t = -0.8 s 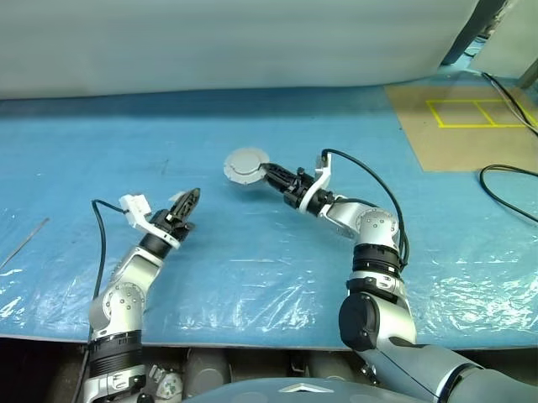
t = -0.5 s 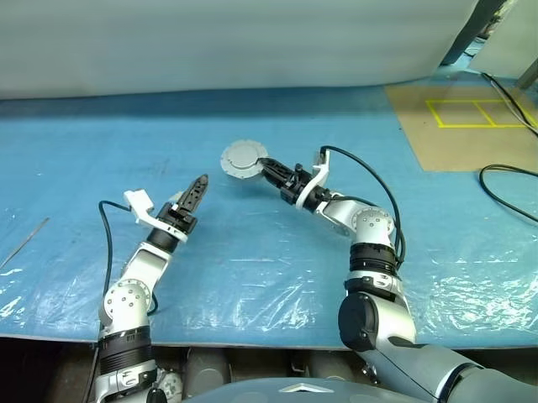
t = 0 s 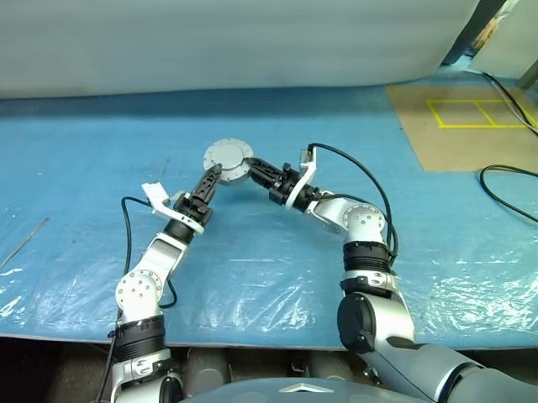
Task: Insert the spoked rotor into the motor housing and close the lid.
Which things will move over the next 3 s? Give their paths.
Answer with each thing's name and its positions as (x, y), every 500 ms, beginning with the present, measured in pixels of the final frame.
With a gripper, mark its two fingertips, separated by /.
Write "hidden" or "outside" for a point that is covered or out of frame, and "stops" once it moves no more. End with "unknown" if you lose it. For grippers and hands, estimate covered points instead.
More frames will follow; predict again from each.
round grey metal housing: (229, 161) (224, 161) (220, 160) (198, 163) (153, 174) (115, 188) (107, 195)
left gripper: (220, 164)/(217, 175) (220, 157)/(217, 168) (220, 151)/(218, 161) (197, 152)/(197, 162) (150, 162)/(154, 172) (104, 174)/(110, 186) (77, 180)/(87, 195)
right gripper: (245, 159)/(245, 167) (241, 157)/(241, 166) (237, 155)/(238, 165) (239, 149)/(240, 159) (238, 145)/(240, 154) (230, 151)/(233, 159) (224, 160)/(227, 166)

